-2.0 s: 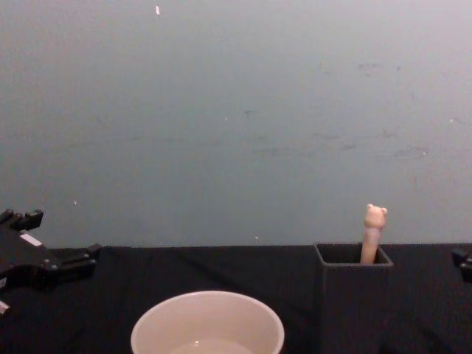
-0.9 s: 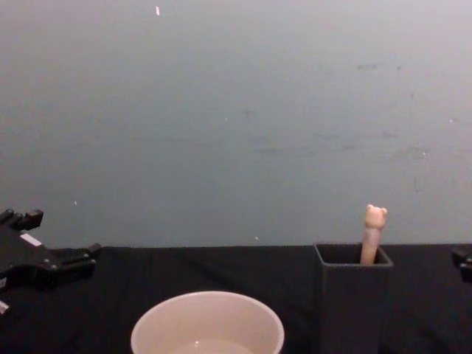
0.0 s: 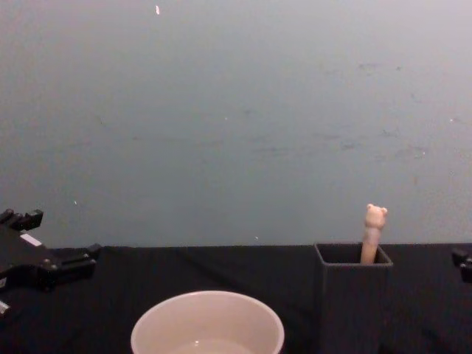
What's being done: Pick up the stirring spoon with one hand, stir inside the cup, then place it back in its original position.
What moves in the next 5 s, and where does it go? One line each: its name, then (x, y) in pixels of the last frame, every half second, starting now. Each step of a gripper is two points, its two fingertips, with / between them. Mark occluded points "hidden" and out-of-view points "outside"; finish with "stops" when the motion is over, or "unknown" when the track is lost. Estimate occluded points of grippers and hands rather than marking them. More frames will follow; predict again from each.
robot's right gripper: (461, 257)/outside (461, 257)/outside (460, 257)/outside (438, 238)/outside (406, 234)/(448, 212) (359, 228)/(401, 211) (345, 229)/(386, 212) (345, 230)/(386, 213) (349, 227)/(381, 214) (361, 223)/(373, 218) (361, 222)/(371, 218)

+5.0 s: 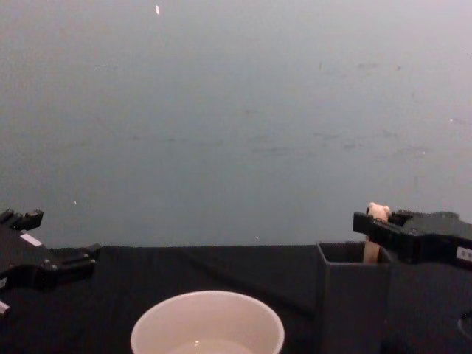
spoon with bear-shaped handle: (367, 280) (363, 251) (367, 214) (371, 173) (358, 144) (314, 144) (258, 173) (233, 240) (226, 268) (225, 275) (224, 281)
robot's right gripper: (361, 222)/(371, 218) (359, 191)/(368, 187) (365, 151)/(374, 147) (373, 112)/(383, 107) (371, 74)/(381, 70) (316, 78)/(326, 74) (258, 105)/(267, 99) (225, 174)/(233, 165) (215, 208)/(223, 198) (206, 216)/(215, 206) (202, 223)/(211, 212)

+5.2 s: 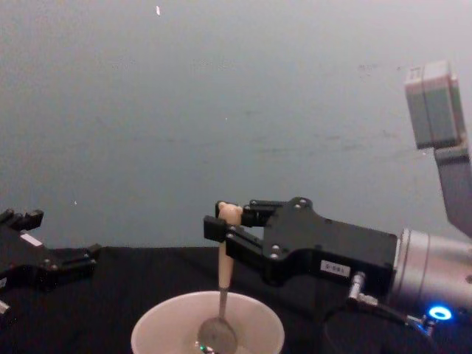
spoon with bear-shaped handle: (224, 283) (229, 290) (234, 296) (235, 292) (236, 285) (238, 283) (230, 297) (213, 298) (229, 286) (236, 299) (224, 297)
robot's right gripper: (210, 224)/(219, 214) (229, 228)/(237, 217) (223, 237)/(231, 225) (208, 236)/(216, 224) (199, 218)/(208, 207) (228, 223)/(236, 213) (222, 240)/(230, 228) (190, 238)/(199, 227) (216, 225)/(225, 215) (231, 233)/(239, 222) (196, 249)/(205, 237)

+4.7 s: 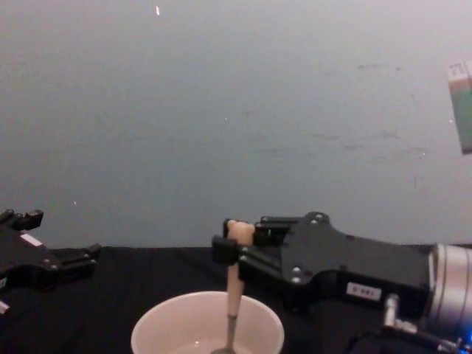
spoon with bear-shaped handle: (233, 307) (218, 291) (227, 285) (242, 286) (222, 288) (212, 286) (237, 265) (263, 198) (309, 155) (353, 149) (368, 169)
robot's right gripper: (219, 245)/(227, 233) (190, 239)/(199, 227) (215, 219)/(224, 209) (233, 227)/(242, 216) (206, 245)/(215, 232) (196, 225)/(205, 214) (221, 217)/(230, 207) (251, 139)/(259, 131) (305, 85)/(312, 77) (362, 77)/(369, 70) (371, 101)/(378, 94)

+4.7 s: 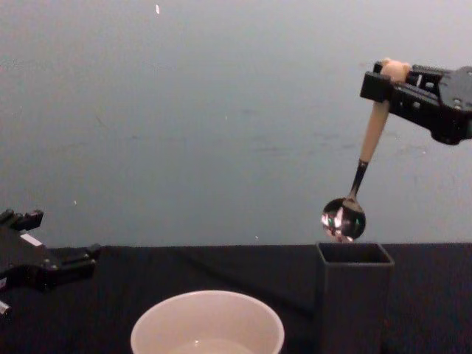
spoon with bear-shaped handle: (367, 152) (368, 180) (369, 207) (363, 240) (358, 274) (358, 282) (359, 284) (361, 285) stops
robot's right gripper: (369, 83)/(376, 76) (372, 108)/(379, 101) (363, 142)/(370, 135) (349, 179)/(356, 173) (346, 216)/(354, 210) (346, 223)/(355, 217) (340, 225)/(357, 212) (331, 231)/(365, 206) (371, 122)/(417, 108) (401, 212)/(452, 200) (392, 251)/(441, 236)

